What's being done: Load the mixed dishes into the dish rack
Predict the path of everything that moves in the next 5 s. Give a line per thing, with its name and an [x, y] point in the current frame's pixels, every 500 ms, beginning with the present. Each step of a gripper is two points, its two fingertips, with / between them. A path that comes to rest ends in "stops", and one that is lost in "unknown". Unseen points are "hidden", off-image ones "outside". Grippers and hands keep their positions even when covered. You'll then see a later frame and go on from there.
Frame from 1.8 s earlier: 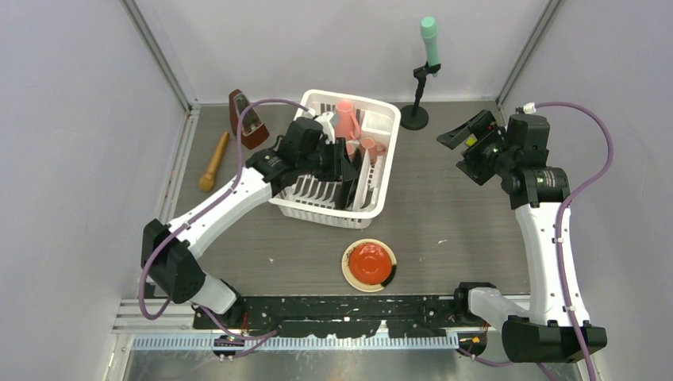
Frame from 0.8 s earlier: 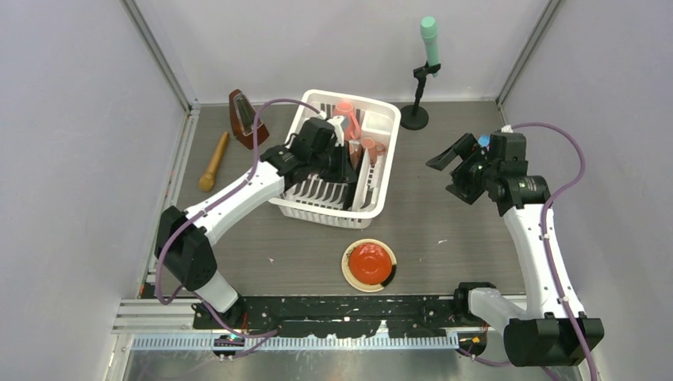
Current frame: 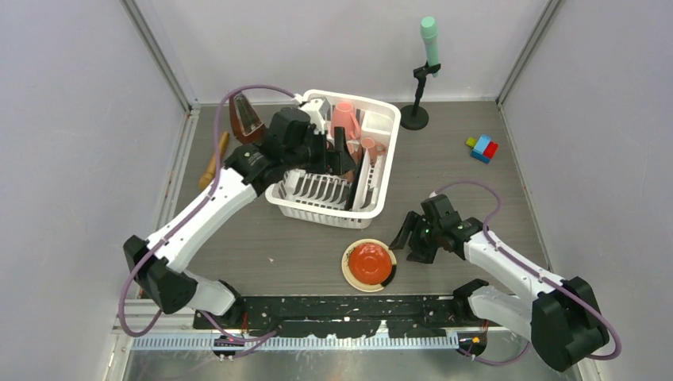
red saucer: [369, 263] [369, 263] [369, 258] [371, 253] [369, 253] [367, 254] [366, 254] [362, 259] [355, 254] stops
cream plate: [369, 265] [369, 265] [364, 260] [365, 256] [363, 258] [361, 259] [361, 259] [368, 264] [376, 277] [362, 251] [316, 205]
robot's left gripper: [328, 162]/[355, 164] [299, 175]/[322, 185] [328, 226]/[345, 247] [352, 250]/[364, 274] [355, 268]/[359, 287] [355, 276]/[356, 284] [356, 277]/[356, 278] [364, 286]/[364, 287] [370, 292]/[370, 293] [360, 263]/[360, 264] [320, 208]/[321, 209]
robot's right gripper: [390, 247]/[407, 257] [386, 258]/[400, 265] [388, 259]/[390, 260] [391, 254]/[392, 255] [388, 256]/[389, 257] [385, 258]/[386, 259] [385, 256]/[386, 257] [380, 254]/[397, 266] [387, 241]/[411, 256] [401, 235]/[425, 252] [401, 235]/[426, 252]

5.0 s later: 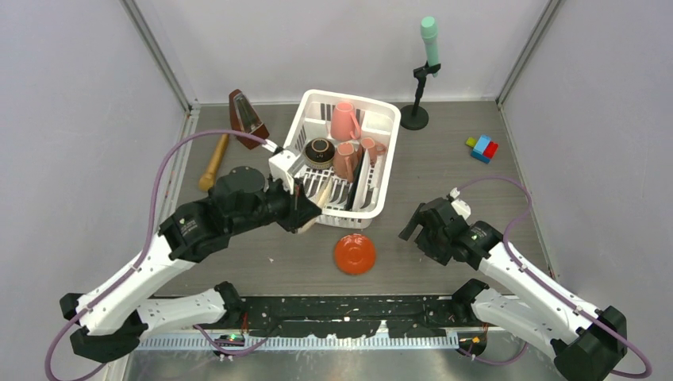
red saucer: [355, 254] [355, 254] [355, 254] [355, 254] [355, 254] [355, 254] [355, 254] [355, 253] [351, 246] [347, 239] [344, 233]
cream plate: [316, 206] [320, 178] [329, 163] [332, 174] [331, 181] [336, 183] stops
robot's left gripper: [320, 209]/[321, 209] [317, 164]/[318, 164] [327, 154]/[328, 154] [331, 163]/[332, 163] [331, 173]/[337, 171] [332, 172]/[345, 171] [324, 176]/[338, 187] [319, 234]/[329, 253] [321, 243]/[328, 264] [324, 244]/[330, 266] [325, 239]/[330, 263]
robot's right gripper: [401, 235]/[426, 252] [399, 234]/[423, 251] [394, 235]/[418, 250] [392, 237]/[416, 251] [391, 237]/[415, 251] [387, 234]/[410, 248] [382, 245]/[396, 256] [370, 245]/[380, 254] [366, 250]/[367, 250] [367, 240]/[367, 240] [362, 236]/[362, 236]

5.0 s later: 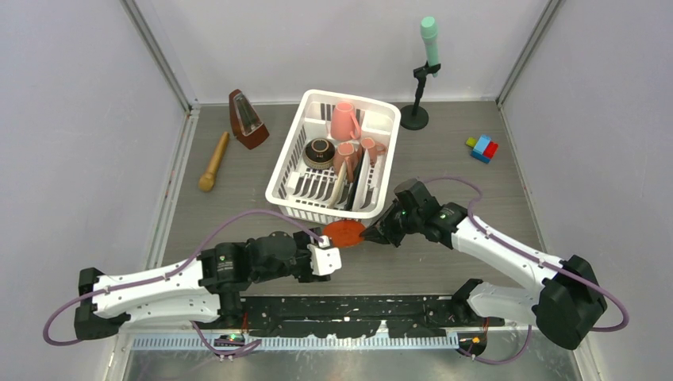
red saucer: [344, 233] [343, 235] [343, 238] [342, 241] [330, 217] [308, 165] [320, 167] [323, 177] [323, 181] stops
robot's left gripper: [325, 239]/[329, 263] [332, 238]/[335, 264] [334, 242]/[335, 257] [337, 255]/[337, 256] [328, 232]/[328, 233] [308, 164]/[309, 164] [324, 163]/[325, 163] [326, 174]/[326, 174] [323, 173]/[336, 174] [297, 162]/[318, 166] [218, 165]/[247, 155]
robot's right gripper: [362, 236]/[362, 236] [359, 237]/[359, 237] [359, 237]/[359, 238] [355, 226]/[366, 244] [399, 212]/[417, 235] [410, 213]/[430, 235] [408, 216]/[430, 238] [408, 218]/[430, 239] [408, 219]/[431, 239] [407, 204]/[431, 219] [413, 174]/[443, 183]

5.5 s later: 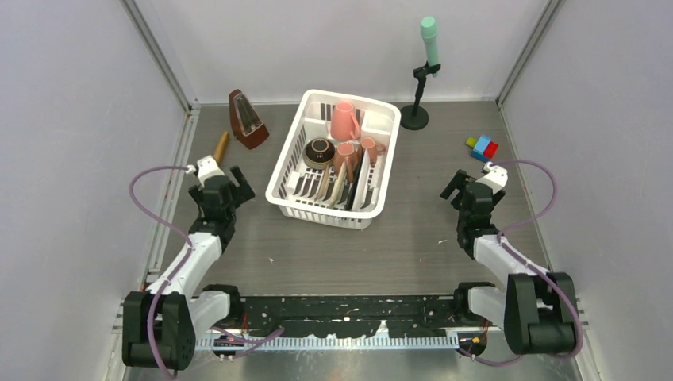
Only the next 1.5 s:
robot's left gripper: [216, 197]/[243, 184] [223, 203]/[251, 197] [229, 196]/[257, 193] [235, 184]/[263, 184]

